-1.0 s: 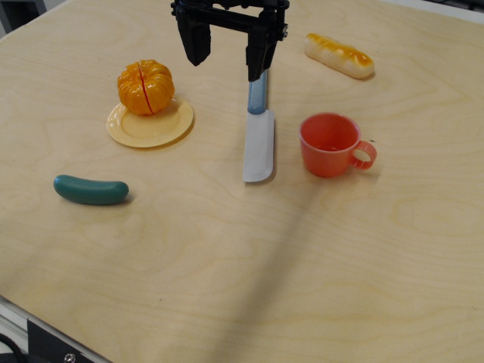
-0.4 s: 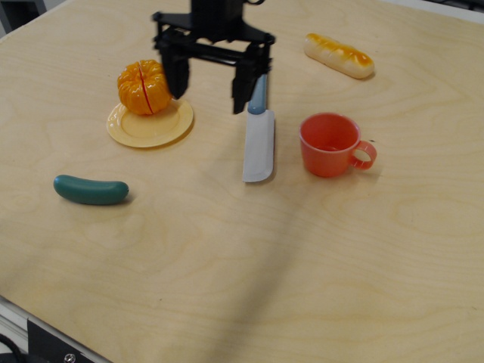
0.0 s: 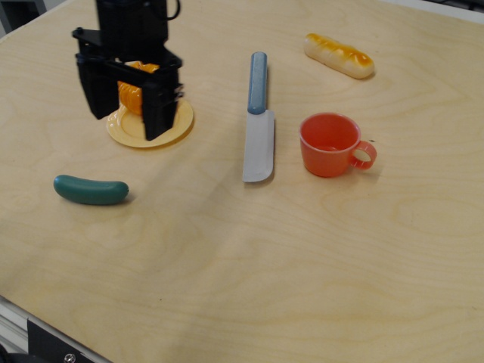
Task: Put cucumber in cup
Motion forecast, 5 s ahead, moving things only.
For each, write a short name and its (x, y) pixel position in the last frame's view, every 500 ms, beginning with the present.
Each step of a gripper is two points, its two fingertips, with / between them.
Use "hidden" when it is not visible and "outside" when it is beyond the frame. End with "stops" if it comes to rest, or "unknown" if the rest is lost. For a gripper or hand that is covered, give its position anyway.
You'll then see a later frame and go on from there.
green toy cucumber: (91, 191) (91, 191) (91, 191) (91, 191) (91, 194) (120, 180) (163, 128) (247, 107) (318, 118) (336, 114) (346, 115)
black robot gripper: (104, 116)/(155, 137) (88, 141)/(121, 176) (89, 154)/(105, 188) (89, 170)/(100, 199) (94, 183)/(103, 206) (120, 172)/(133, 191) (160, 119)/(179, 135) (246, 99)/(266, 114) (316, 110)/(336, 126) (333, 106)/(353, 121) (342, 109)/(361, 123)

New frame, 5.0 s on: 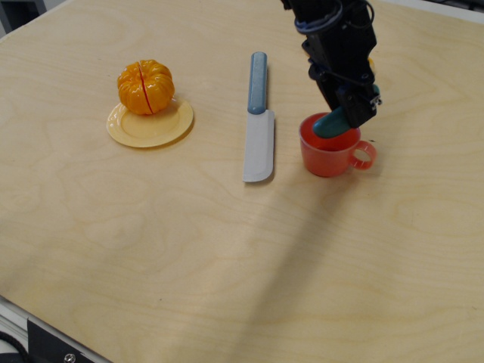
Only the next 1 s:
green toy cucumber: (346, 115) (335, 135) (335, 135)
black robot gripper: (342, 109)/(361, 123) (324, 100)/(355, 119) (304, 88)/(342, 113)

